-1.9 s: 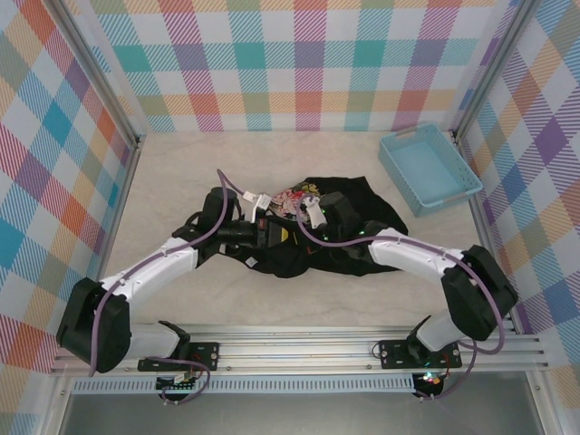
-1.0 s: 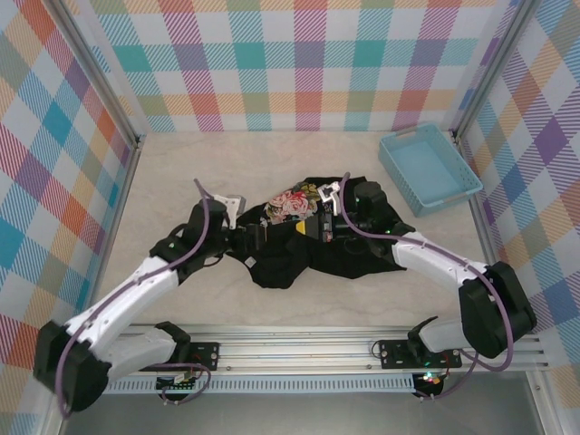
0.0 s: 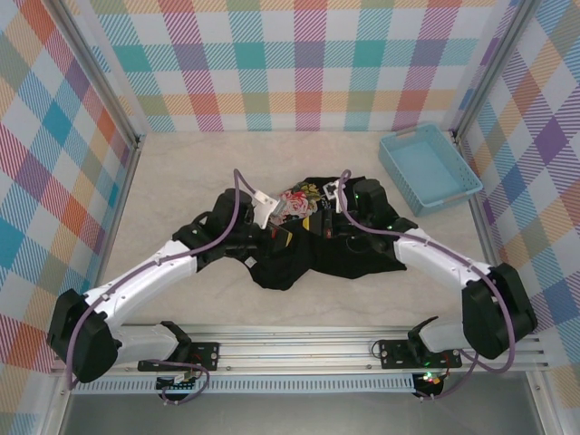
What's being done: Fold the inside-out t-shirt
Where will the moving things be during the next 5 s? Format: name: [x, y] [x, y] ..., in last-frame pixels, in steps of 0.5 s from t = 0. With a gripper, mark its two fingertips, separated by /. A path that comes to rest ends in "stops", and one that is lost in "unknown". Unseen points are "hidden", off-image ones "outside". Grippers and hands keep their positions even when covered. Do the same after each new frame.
left gripper: [292, 238]/[289, 237] [291, 232]/[288, 228] [289, 226]/[287, 219] [280, 236]/[278, 233] [288, 250]/[286, 247] [304, 270]/[301, 267] [290, 256]/[289, 253] [285, 238]/[283, 236] [285, 230]/[283, 229] stops
right gripper: [303, 224]/[304, 222] [297, 228]/[302, 222] [291, 232]/[299, 222] [294, 221]/[295, 219] [298, 216]/[300, 215] [304, 210]/[306, 209] [308, 219]/[310, 218] [313, 225]/[315, 223] [312, 229]/[314, 227] [306, 232]/[308, 230] [299, 234]/[302, 232]

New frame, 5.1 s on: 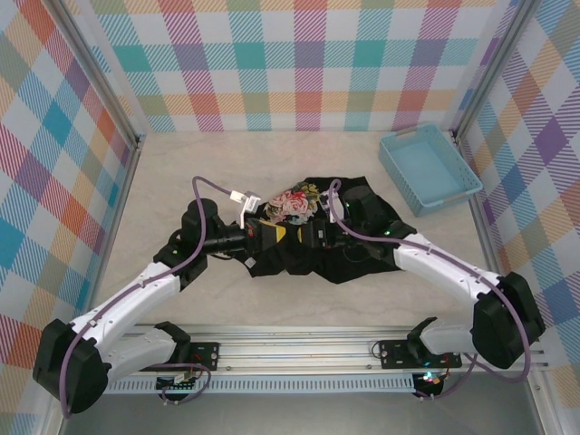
left gripper: [285, 232]/[284, 231] [279, 229]/[277, 228] [273, 230]/[271, 229] [279, 238]/[277, 236] [300, 241]/[298, 237] [311, 235]/[309, 231] [307, 226]/[305, 223] [295, 226]/[293, 224] [292, 227]/[290, 225] [287, 223]/[284, 220] [280, 219]/[276, 214]
right gripper: [298, 235]/[301, 233] [308, 224]/[311, 222] [315, 215]/[317, 213] [316, 215]/[318, 214] [317, 223]/[319, 221] [324, 224]/[326, 223] [333, 222]/[335, 220] [331, 217]/[333, 214] [316, 227]/[326, 211] [307, 209]/[313, 199] [303, 196]/[304, 194]

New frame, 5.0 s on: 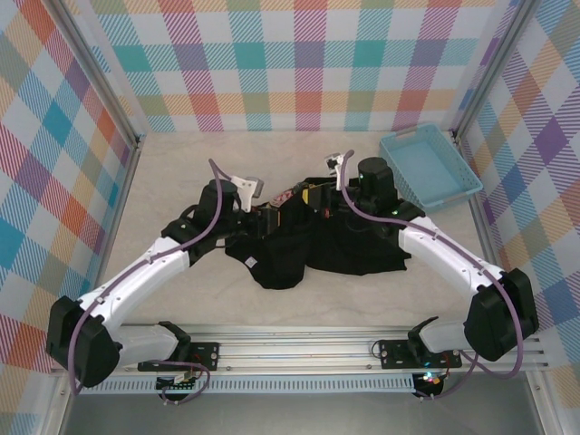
left gripper: [280, 219]/[276, 214] [296, 227]/[292, 219] [300, 211]/[296, 208] [283, 203]/[280, 202] [275, 205]/[273, 204] [267, 208]/[265, 206] [265, 223]/[263, 219] [275, 231]/[272, 226] [273, 219]/[270, 216] [259, 214]/[258, 212] [265, 227]/[262, 224]
right gripper: [303, 196]/[304, 194] [300, 197]/[302, 195] [302, 197]/[304, 195] [304, 195]/[306, 193] [309, 199]/[311, 197] [314, 203]/[316, 200] [295, 208]/[297, 205] [282, 208]/[285, 206] [285, 205]/[287, 203] [294, 204]/[296, 202] [299, 206]/[301, 204]

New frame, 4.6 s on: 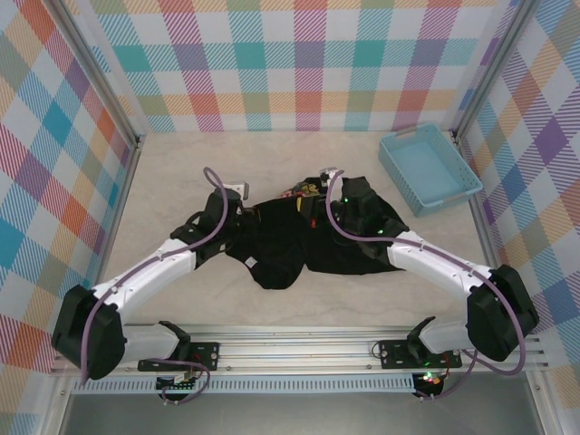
black t-shirt with floral print: [317, 231] [318, 231] [318, 231] [318, 231] [318, 232] [318, 233] [318, 234] [317, 231] [301, 186] [293, 206] [289, 225]
left gripper: [260, 216]/[258, 214] [266, 231]/[264, 228] [275, 243]/[272, 241] [281, 252]/[279, 249] [276, 252]/[274, 250] [267, 237]/[263, 235] [257, 216]/[251, 213] [248, 211]/[244, 209] [238, 169]/[236, 167] [256, 219]/[254, 217] [261, 229]/[256, 225]
right gripper: [297, 205]/[299, 203] [300, 207]/[302, 205] [299, 208]/[301, 206] [301, 208]/[302, 206] [313, 207]/[315, 205] [316, 206]/[319, 202] [313, 203]/[318, 198] [291, 191]/[296, 186] [314, 156]/[317, 153] [340, 214]/[342, 211] [310, 222]/[315, 217]

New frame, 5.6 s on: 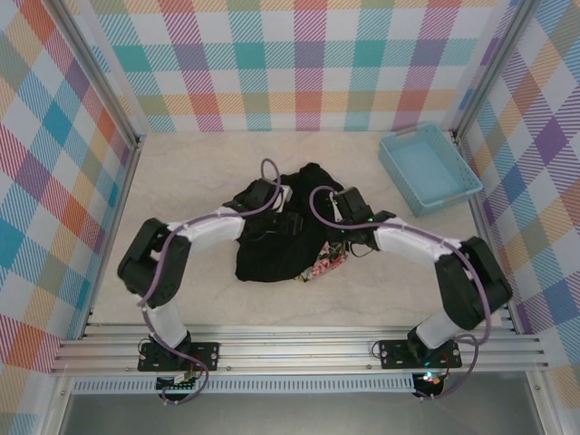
black t-shirt with floral print: [288, 226] [292, 227] [293, 230] [291, 237] [293, 236] [297, 230] [302, 231] stops
left gripper: [302, 224]/[296, 219] [269, 221]/[266, 219] [248, 228]/[247, 227] [246, 250]/[245, 248] [245, 240]/[243, 239] [253, 205]/[251, 204] [261, 201]/[259, 200] [258, 203]/[256, 202] [275, 212]/[273, 210] [278, 221]/[275, 219] [274, 229]/[272, 227]
right gripper: [324, 234]/[327, 230] [339, 244]/[342, 241] [339, 246]/[342, 243] [315, 235]/[319, 231] [330, 208]/[333, 204] [366, 185]/[369, 182] [306, 220]/[315, 209] [290, 231]/[297, 224] [315, 234]/[319, 231] [313, 231]/[316, 229] [302, 227]/[304, 224]

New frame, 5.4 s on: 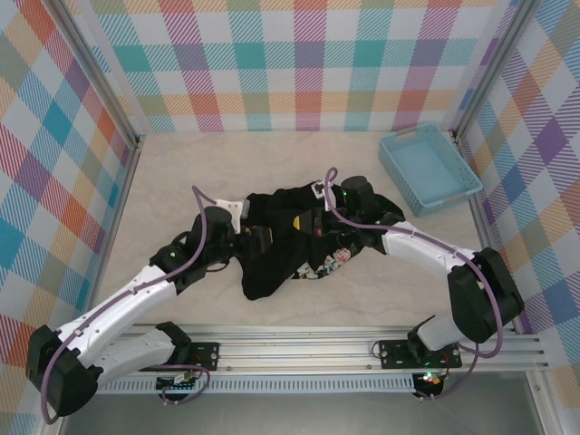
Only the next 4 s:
left gripper: [272, 236]/[270, 234] [279, 229]/[276, 227] [285, 222]/[283, 220] [281, 221]/[279, 219] [276, 219]/[274, 218] [267, 216]/[265, 215] [254, 213]/[252, 210] [274, 227]/[271, 222] [288, 225]/[285, 221]
right gripper: [294, 223]/[295, 221] [300, 221]/[302, 219] [307, 219]/[309, 217] [302, 225]/[305, 220] [296, 230]/[301, 222] [293, 228]/[297, 221] [291, 221]/[293, 218] [289, 216]/[291, 214] [290, 215]/[292, 213]

